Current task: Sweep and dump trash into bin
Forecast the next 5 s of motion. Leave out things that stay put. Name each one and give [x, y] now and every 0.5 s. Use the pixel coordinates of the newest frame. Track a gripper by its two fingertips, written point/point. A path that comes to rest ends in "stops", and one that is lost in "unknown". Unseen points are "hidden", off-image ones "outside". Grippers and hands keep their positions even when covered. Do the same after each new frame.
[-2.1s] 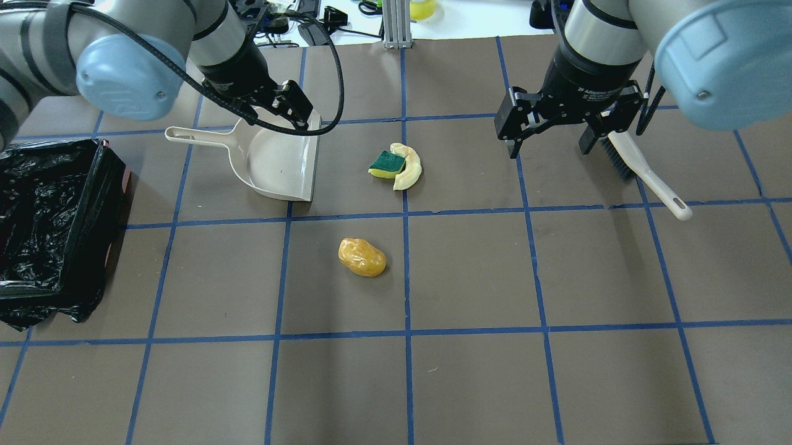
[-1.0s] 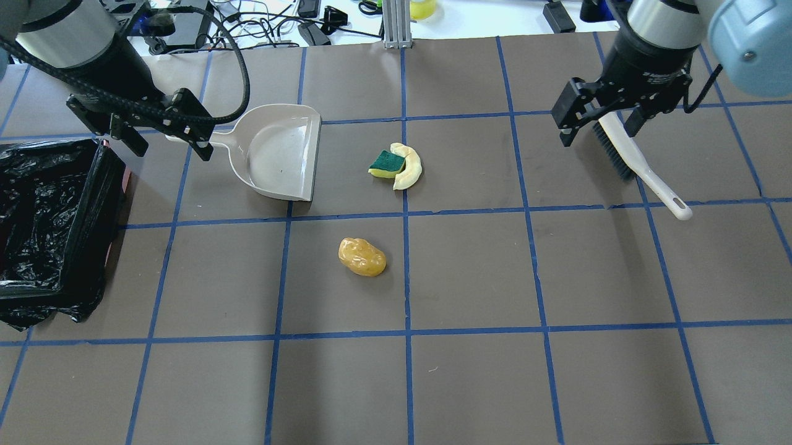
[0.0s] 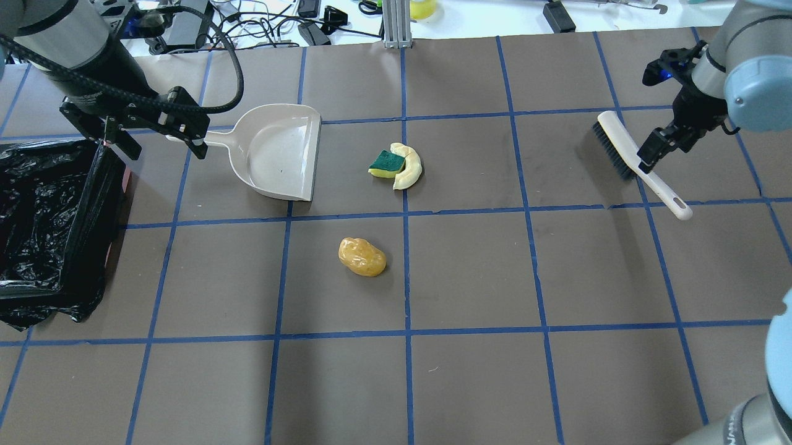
white hand brush with black bristles: [637, 162] [637, 162] [622, 150] [604, 137] [563, 135] [494, 153] [440, 174] [391, 183] [355, 174] [318, 164] [315, 151]
green and yellow sponge: [386, 164] [386, 164] [386, 164] [386, 164] [386, 164] [386, 164] [378, 165] [353, 165] [311, 161] [269, 158] [250, 158]
pale yellow curved food piece: [408, 167] [408, 167] [408, 167] [408, 167] [408, 167] [408, 167] [399, 166] [373, 164] [331, 161] [290, 157] [273, 156]
robot's left gripper: [140, 150]/[201, 147] [148, 142]/[202, 116] [170, 157]/[203, 118] [183, 150]/[205, 110] [194, 146]/[209, 109] [190, 153]/[204, 118] [194, 154]/[204, 119] [201, 149]/[207, 130] [197, 148]/[201, 135] stops
robot's right gripper: [649, 186]/[684, 165] [654, 210]/[682, 188] [665, 200]/[674, 193] [657, 180]/[670, 175] [580, 174]/[593, 170] [488, 200]/[502, 198] [432, 229]/[446, 228] [384, 225]/[397, 226] [333, 214]/[347, 215] [299, 208]/[313, 210] [300, 193]/[314, 195]

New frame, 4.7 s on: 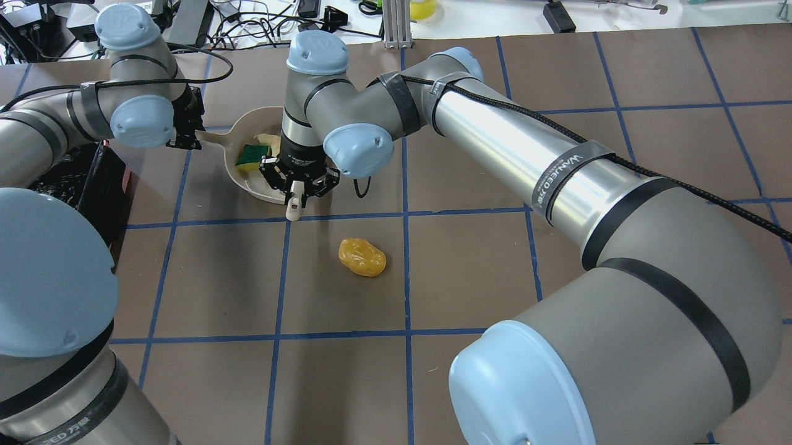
beige dustpan: [259, 155] [255, 157] [261, 184] [260, 210] [262, 228] [264, 233] [265, 234] [265, 234] [265, 232] [247, 206] [221, 171]
white hand brush with black bristles: [303, 161] [323, 145] [388, 172] [425, 261] [423, 308] [402, 310] [354, 282] [315, 259] [322, 239] [395, 205] [493, 166]
green and yellow sponge: [252, 157] [249, 158] [254, 186] [252, 212] [255, 231] [259, 237] [259, 238] [258, 236] [258, 234] [239, 210] [211, 175]
pale yellow curved food piece: [273, 156] [272, 157] [277, 184] [277, 210] [280, 228] [284, 234] [282, 233] hidden [276, 227] [259, 202] [234, 167]
orange-yellow potato: [363, 257] [363, 257] [363, 257] [363, 257] [363, 257] [363, 257] hidden hidden [281, 261] [260, 236] [229, 201]
robot's left gripper: [198, 149]/[202, 137] [194, 149]/[198, 136] [198, 175]/[202, 162] [195, 204]/[199, 190] [196, 225]/[200, 211] [200, 235]/[204, 221] [201, 234]/[204, 220] [201, 233]/[204, 218] [201, 232]/[204, 217] [206, 223]/[210, 208] [185, 177]/[189, 162]
robot's right gripper: [290, 201]/[304, 204] [327, 192]/[341, 193] [390, 222]/[406, 222] [425, 302]/[441, 305] [401, 352]/[417, 357] [375, 351]/[390, 356] [334, 324]/[349, 327] [297, 298]/[312, 301] [306, 290]/[321, 291] [381, 251]/[397, 252] [497, 198]/[513, 198]

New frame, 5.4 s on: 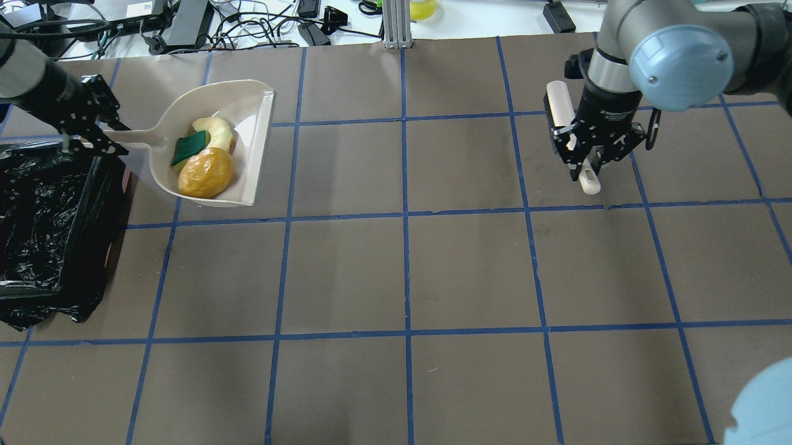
beige dustpan: [200, 143] [89, 175] [30, 198] [7, 201] [7, 187] [7, 173] [11, 159] [12, 150] [10, 144] hidden hidden
white hand brush with black bristles: [570, 135] [619, 138] [637, 143] [639, 150] [638, 151] [635, 153] [629, 157] stops
green and yellow sponge: [189, 148] [80, 172] [20, 188] hidden hidden hidden [1, 161] [2, 159] [3, 155] [14, 169] [29, 189]
pale yellow curved food piece: [215, 138] [109, 165] [37, 184] [6, 188] hidden hidden [15, 164] [34, 183] [64, 213] [73, 221] [73, 221]
orange-yellow potato: [205, 173] [85, 205] [21, 225] hidden hidden hidden hidden hidden [40, 248] stops
robot's left gripper: [130, 155]/[134, 139] [11, 170]/[19, 154] outside outside outside outside outside outside outside outside outside
robot's right gripper: [574, 178]/[589, 177] [631, 177]/[646, 175] [653, 180]/[667, 179] [652, 189]/[666, 187] [652, 190]/[666, 188] [648, 188]/[667, 186] [642, 160]/[690, 155] [640, 141]/[694, 136] [616, 113]/[679, 108] [549, 128]/[618, 122] [539, 115]/[606, 108]

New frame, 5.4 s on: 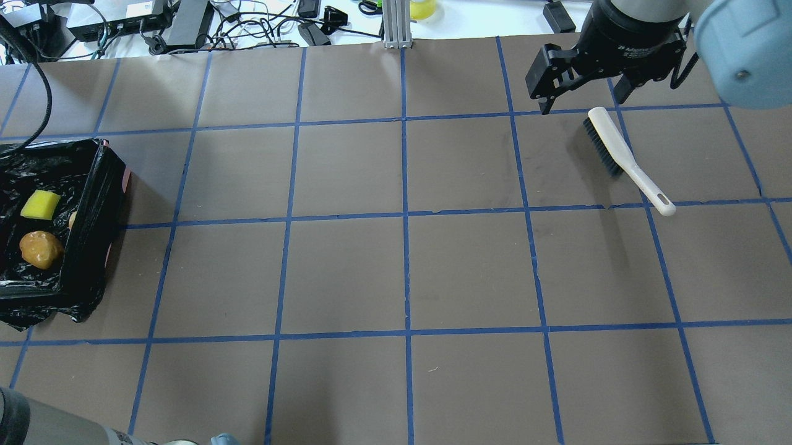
beige dustpan: hidden hidden hidden [166, 131] [209, 143] [236, 147] [251, 144] [261, 144] [261, 148] [260, 152] [262, 155]
robot's left gripper: outside outside outside/[10, 41] [100, 98]/[109, 83] [150, 126]/[156, 112] [173, 144]/[179, 130] [187, 151]/[190, 137] [204, 152]/[206, 139] [200, 155]/[203, 142] [193, 154]/[196, 142] [202, 150]/[206, 137]

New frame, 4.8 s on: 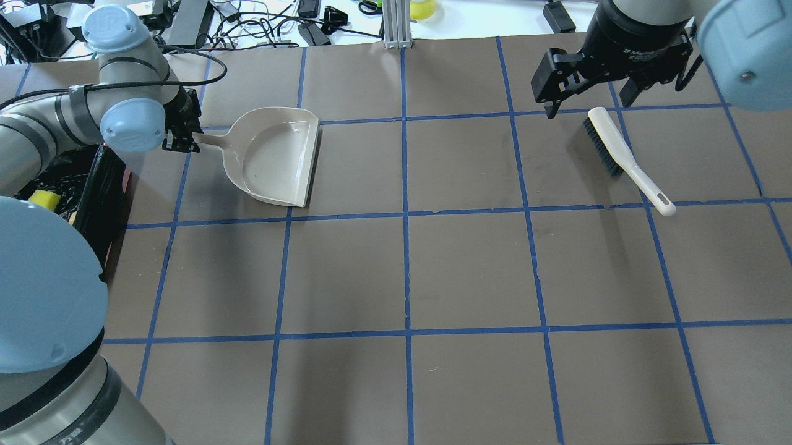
robot's left gripper: [200, 151]/[203, 138] [204, 149]/[208, 136] [205, 148]/[209, 136] [203, 148]/[209, 123] [208, 134]/[221, 95] [204, 115]/[229, 77] [192, 103]/[239, 82] [176, 100]/[231, 85] [191, 145]/[249, 126] [181, 160]/[242, 147] [145, 174]/[213, 169]

